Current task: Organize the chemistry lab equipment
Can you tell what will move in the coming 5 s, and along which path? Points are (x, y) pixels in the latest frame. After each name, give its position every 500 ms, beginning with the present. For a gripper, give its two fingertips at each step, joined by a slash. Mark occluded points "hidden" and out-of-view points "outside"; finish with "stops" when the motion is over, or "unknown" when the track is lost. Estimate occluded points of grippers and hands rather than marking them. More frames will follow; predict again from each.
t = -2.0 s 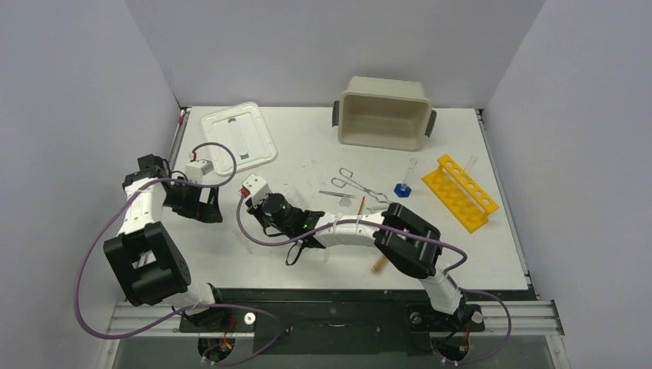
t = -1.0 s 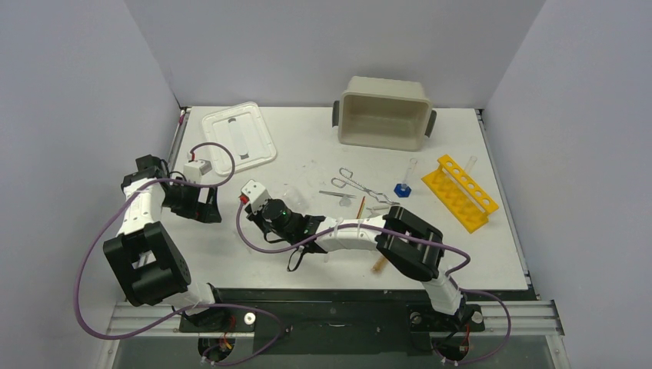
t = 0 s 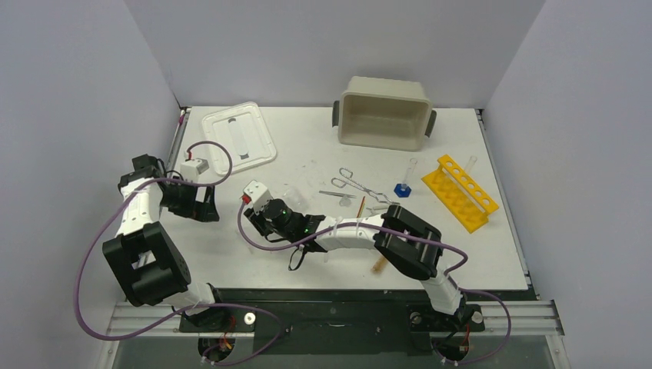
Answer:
blue-capped test tube: (328, 249) (328, 249) (328, 249) (328, 249) hidden hidden hidden (288, 180) (272, 171) (265, 167) (260, 166)
robot's left gripper: (196, 211)/(219, 218) (195, 206)/(218, 213) (190, 194)/(214, 203) (188, 185)/(215, 193) (188, 186)/(215, 193) (194, 185)/(219, 192) (215, 173)/(237, 183) (250, 164)/(263, 175) (261, 172)/(268, 184) (264, 178)/(266, 181) (259, 181)/(260, 183)
robot's right gripper: (252, 218)/(260, 210) (256, 207)/(266, 197) (317, 200)/(328, 195) (329, 229)/(340, 226) (326, 237)/(338, 233) (331, 235)/(333, 234) (335, 205)/(338, 204) (288, 154)/(291, 154) (270, 148)/(274, 147) (265, 145)/(268, 145) (266, 142)/(281, 142)

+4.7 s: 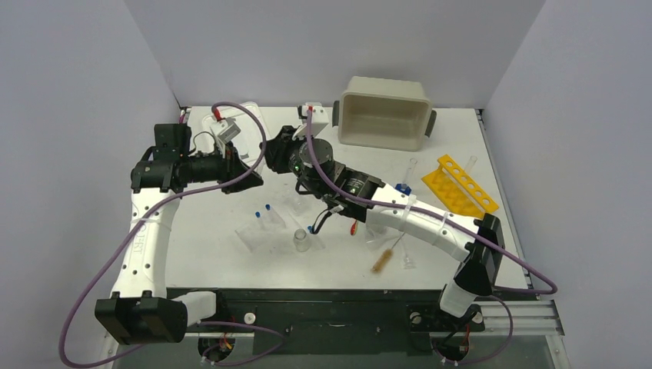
blue-capped test tube: (262, 165) (259, 166) (257, 168) (260, 173) (272, 189) hidden hidden hidden hidden hidden hidden
robot's left gripper: (262, 178)/(263, 180) (256, 181)/(258, 183) (258, 182)/(260, 184) (255, 179)/(262, 187) (209, 169)/(231, 176) (201, 181)/(224, 186) stops
robot's right gripper: (261, 143)/(267, 143) (263, 149)/(279, 149) (257, 160)/(271, 160) (260, 161)/(264, 161) (264, 187)/(268, 185) (242, 218)/(245, 214) (241, 223)/(243, 220) (239, 215)/(242, 212) stops

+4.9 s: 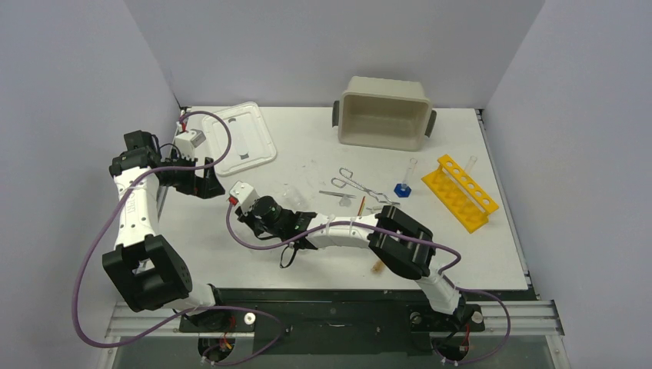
robot's left gripper: (203, 183)/(224, 190) (202, 183)/(224, 190) (202, 183)/(224, 190) (202, 183)/(224, 190) (202, 182)/(224, 189) (217, 192)/(239, 201) (228, 195)/(250, 207) (226, 200)/(249, 212) (226, 203)/(249, 216) (222, 194)/(245, 207) (214, 185)/(239, 198)
robot's right gripper: (243, 218)/(246, 214) (242, 224)/(245, 221) (243, 227)/(246, 222) (244, 230)/(253, 218) (246, 193)/(259, 179) (309, 199)/(319, 194) (313, 209)/(321, 205) (314, 216)/(321, 213) (308, 227)/(318, 222) (308, 231)/(316, 226) (317, 229)/(320, 226)

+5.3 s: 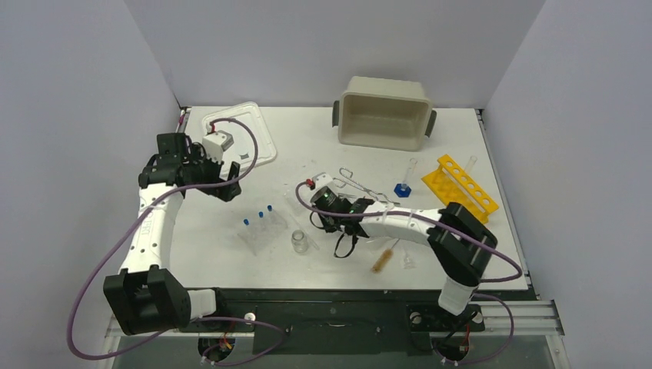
blue-capped test tube: hidden (275, 168) (270, 165) (266, 161) (262, 163) (262, 166) (263, 169) (265, 171) (272, 174) hidden hidden
robot's left gripper: (216, 177)/(241, 190) (245, 166)/(265, 181) (260, 163)/(276, 178) (269, 168)/(274, 173) (269, 174)/(270, 175) (265, 180)/(267, 182) (267, 184)/(269, 186) (268, 187)/(269, 188) (261, 181)/(272, 195) (248, 176)/(268, 193) (211, 174)/(236, 181)
robot's right gripper: (327, 220)/(330, 218) (289, 160)/(293, 159) (265, 157)/(269, 156) (260, 150)/(264, 149) (266, 151)/(274, 150) (269, 148)/(280, 147) (266, 166)/(277, 165) (265, 164)/(271, 164) (266, 166)/(269, 166) (289, 202)/(292, 200) (279, 213)/(282, 211)

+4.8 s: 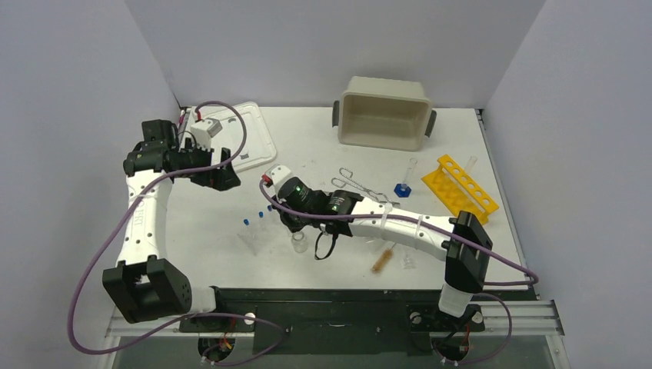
robot's left gripper: (217, 173)/(240, 181) (210, 180)/(234, 186) (209, 183)/(233, 188) (209, 184)/(233, 189) (209, 185)/(233, 189) (209, 185)/(233, 190) (209, 185)/(233, 190) (209, 185)/(233, 190) (209, 185)/(233, 189) (211, 186)/(234, 192) (216, 200)/(237, 210)
robot's right gripper: (284, 218)/(286, 216) (271, 212)/(274, 209) (264, 213)/(267, 211) (266, 217)/(269, 215) (266, 215)/(268, 212) (266, 214)/(268, 212) (264, 219)/(267, 216) (264, 221)/(267, 219) (266, 224)/(268, 222) (265, 228)/(274, 218) (289, 207)/(295, 203)

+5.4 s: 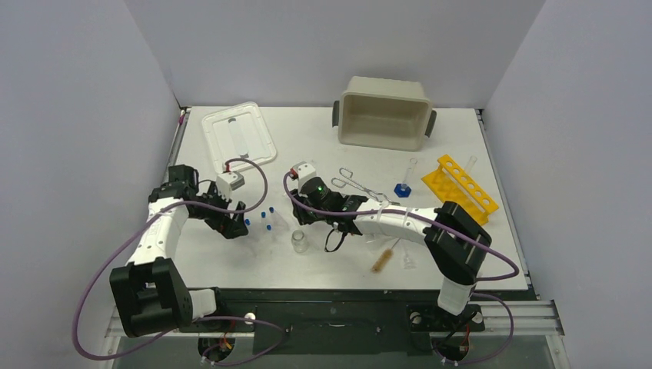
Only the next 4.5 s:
clear test tube rack: (264, 234) (264, 234) (264, 234) (263, 231) (263, 227) (257, 218) (239, 204) (225, 194) (224, 194) (222, 199)
blue-capped test tube: (265, 222) (265, 222) hidden hidden hidden hidden hidden hidden hidden (220, 183)
blue-capped test tube: (271, 234) (271, 234) (271, 234) (270, 231) (271, 228) (271, 225) hidden hidden hidden (228, 194)
blue-capped test tube: (274, 217) (274, 217) (274, 217) (274, 215) (274, 211) (274, 208) hidden hidden hidden (227, 183)
robot's left gripper: (231, 216)/(248, 231) (240, 225)/(254, 245) (246, 228)/(259, 252) (242, 228)/(255, 249) (244, 227)/(256, 245) (240, 220)/(253, 236) (206, 205)/(224, 216) (198, 206)/(221, 221) (196, 207)/(218, 222) (186, 170)/(212, 185)
robot's right gripper: (294, 213)/(300, 209) (293, 219)/(297, 217) (292, 221)/(295, 219) (294, 217)/(297, 216) (310, 202)/(313, 201) (317, 206)/(321, 205) (322, 201)/(327, 199) (326, 198)/(333, 196) (330, 188)/(341, 185) (349, 166)/(364, 165)

